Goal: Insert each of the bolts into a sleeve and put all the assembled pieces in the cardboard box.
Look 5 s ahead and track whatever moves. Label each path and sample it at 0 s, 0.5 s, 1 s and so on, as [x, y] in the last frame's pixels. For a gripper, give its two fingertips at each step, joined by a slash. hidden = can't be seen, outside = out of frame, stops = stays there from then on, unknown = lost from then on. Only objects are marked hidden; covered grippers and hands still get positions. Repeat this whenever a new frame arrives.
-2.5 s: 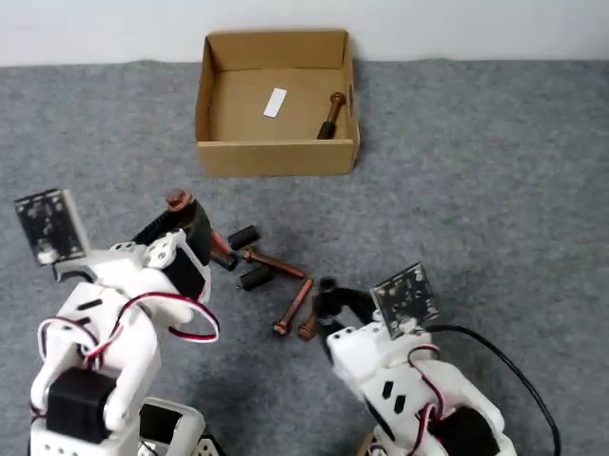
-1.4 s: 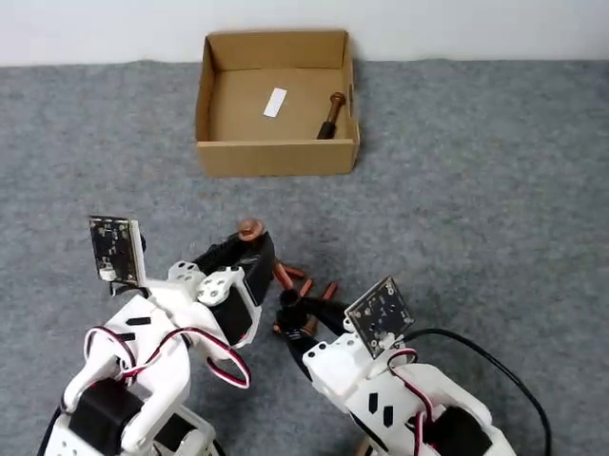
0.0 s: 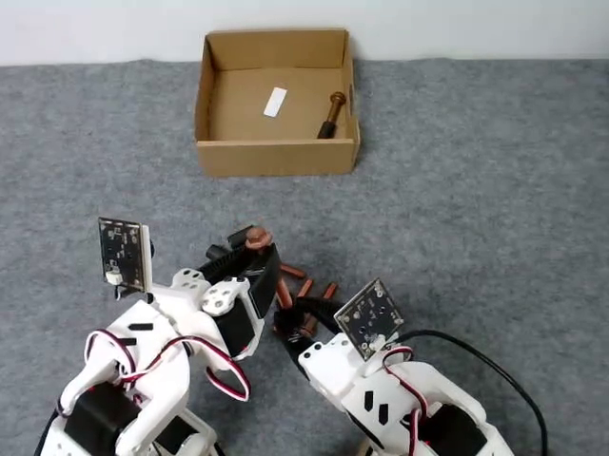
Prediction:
copper bolt: [271, 270] [278, 278] [282, 292] [288, 308] [296, 308] [321, 273] [358, 220] [334, 124] hidden hidden hidden
black sleeve: [287, 319] [292, 317] [292, 317] [293, 318] [297, 313] [321, 275] [358, 218] [334, 121] hidden hidden hidden
left gripper: [253, 247]/[273, 246] [262, 259]/[282, 262] [266, 278]/[287, 282] [262, 294]/[302, 306] [224, 267]/[254, 277] [185, 259]/[199, 263] [158, 280]/[172, 282] stops
right gripper: [277, 320]/[299, 303] [280, 321]/[301, 301] [282, 323]/[302, 302] [283, 323]/[303, 302] [286, 316]/[308, 296] [309, 278]/[333, 264] [344, 221]/[370, 216] [322, 127]/[346, 121] [301, 109]/[321, 101] [295, 109]/[321, 100] [303, 121]/[333, 111]

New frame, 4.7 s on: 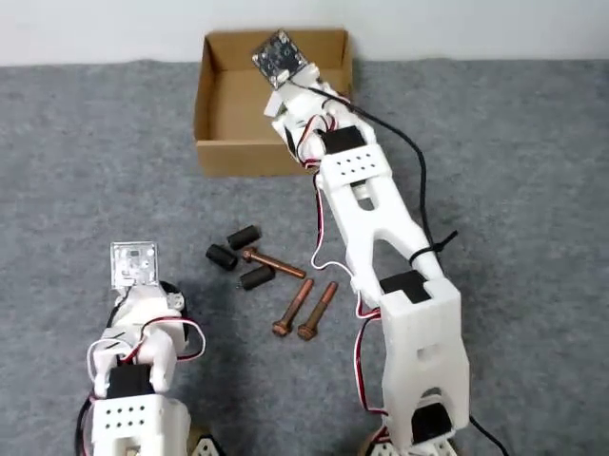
copper bolt: [273, 262] [273, 262] [273, 262] hidden hidden hidden hidden hidden hidden hidden [260, 280]
black sleeve: [256, 277] [256, 277] [256, 277] [256, 277] [256, 277] [256, 277] [252, 281] [247, 285] [242, 290] [234, 307] [226, 325]
left gripper: [158, 284]/[171, 287] [158, 284]/[171, 287] [128, 292]/[142, 294] [123, 294]/[136, 294] [123, 294]/[136, 294] [123, 294]/[136, 294] [123, 294]/[136, 294] [123, 294]/[136, 294] [123, 294]/[136, 294] [112, 300]/[126, 301] [101, 307]/[115, 307]
right gripper: [294, 109]/[323, 100] [309, 128]/[341, 118] [295, 203]/[315, 183] [249, 268]/[264, 238] [248, 271]/[259, 242] [246, 274]/[254, 245] [245, 275]/[253, 246] [244, 275]/[253, 246] [244, 275]/[253, 246] [247, 265]/[255, 237] [250, 256]/[257, 228]

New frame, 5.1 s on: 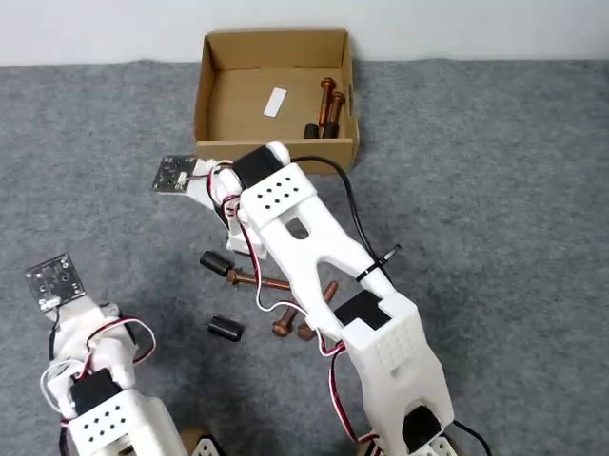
left gripper: [99, 309]/[113, 308] [77, 333]/[90, 330] [72, 338]/[85, 334] [68, 328]/[81, 324] [63, 314]/[77, 311] [98, 274]/[120, 272] [128, 253]/[162, 249] [172, 264]/[206, 256] [216, 275]/[250, 262] [238, 279]/[266, 267] [243, 279]/[264, 270]
right gripper: [250, 254]/[257, 226] [216, 273]/[229, 244] [209, 276]/[223, 249] [211, 259]/[223, 236] [213, 237]/[223, 219] [293, 205]/[309, 191] [404, 226]/[427, 219] [449, 245]/[471, 244] [493, 264]/[515, 269] [511, 271]/[533, 279] [512, 270]/[534, 278]

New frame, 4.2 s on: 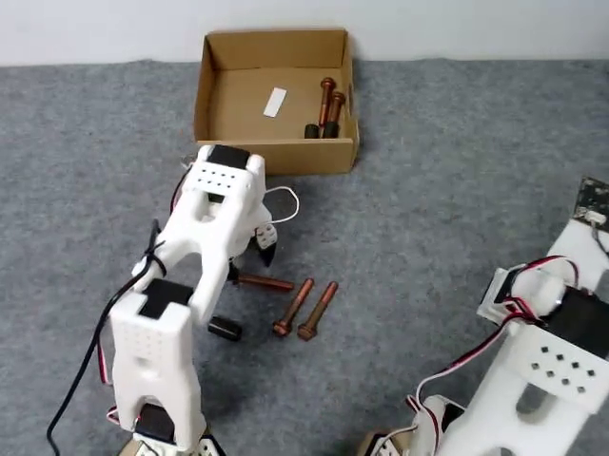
copper bolt: [260, 280] [260, 282] [261, 284] [248, 252] [240, 237] [228, 228] [227, 226] [246, 237] [261, 248] [262, 254] [270, 268]
black sleeve: hidden hidden hidden hidden hidden hidden [377, 267] [309, 290] [291, 294] [288, 289] [286, 285]
left gripper: [234, 279]/[267, 265] [240, 279]/[265, 268] [245, 278]/[263, 272] [234, 245]/[250, 239] [223, 218]/[241, 213] [211, 213]/[230, 209] [208, 216]/[229, 212] [226, 230]/[249, 226] [239, 239]/[264, 236] [241, 246]/[267, 244] [249, 259]/[285, 265]
right gripper: [511, 272]/[533, 279] [511, 271]/[533, 278] [512, 270]/[534, 277] [512, 270]/[534, 277] [519, 283]/[540, 291] [442, 266]/[467, 269] [362, 269]/[388, 264] [296, 295]/[321, 284] [278, 300]/[302, 284] [275, 296]/[295, 274] [273, 292]/[290, 268]

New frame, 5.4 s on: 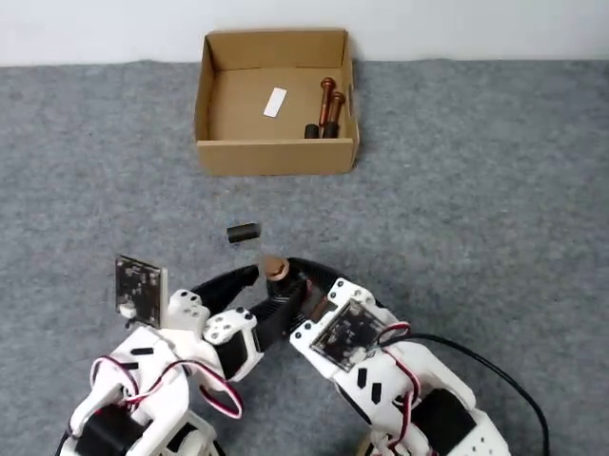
black sleeve: [311, 133] [311, 133] [311, 133] hidden hidden hidden hidden hidden [324, 133] stops
copper bolt: [287, 281] [288, 282] [326, 208] [314, 122] hidden hidden hidden [302, 112] [311, 112] stops
black sleeve: [288, 282] [289, 281] [326, 207] [314, 120] hidden hidden hidden [298, 129] [308, 131] stops
left gripper: [256, 271]/[304, 283] [213, 245]/[266, 255] [137, 253]/[162, 259] [99, 256]/[113, 260] [93, 256]/[108, 260] [93, 256]/[108, 260] [94, 257]/[109, 261] [98, 261]/[113, 265] stops
right gripper: [275, 288]/[294, 262] [269, 290]/[290, 263] [309, 210]/[336, 199] [299, 124]/[325, 119] [283, 99]/[305, 93] [281, 113]/[306, 104] [274, 137]/[303, 123] [258, 206]/[271, 182] [246, 244]/[248, 216] [245, 244]/[242, 222] [249, 239]/[248, 220]

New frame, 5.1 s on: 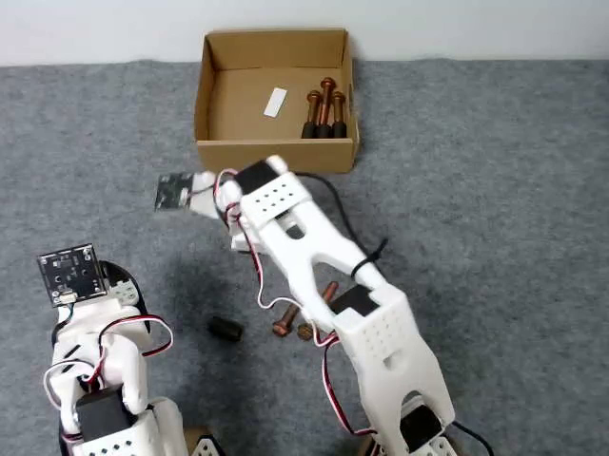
copper bolt: [293, 308] [293, 308] [293, 308] [293, 308] [292, 302] [291, 292] [289, 282] [242, 255] [200, 237] stops
left gripper: [99, 262]/[114, 266] [109, 258]/[125, 260] [156, 262]/[168, 263] [206, 272]/[230, 275] [236, 278]/[264, 281] [254, 280]/[278, 283] [273, 283]/[292, 285] [238, 262]/[253, 256] [199, 245]/[212, 233] [178, 235]/[197, 219] [155, 223]/[177, 222]
right gripper: [250, 238]/[249, 219] [286, 223]/[298, 207] [352, 195]/[372, 185] [433, 243]/[456, 241] [470, 264]/[494, 266] [479, 268]/[502, 271] [488, 272]/[511, 275] [490, 275]/[513, 279] stops

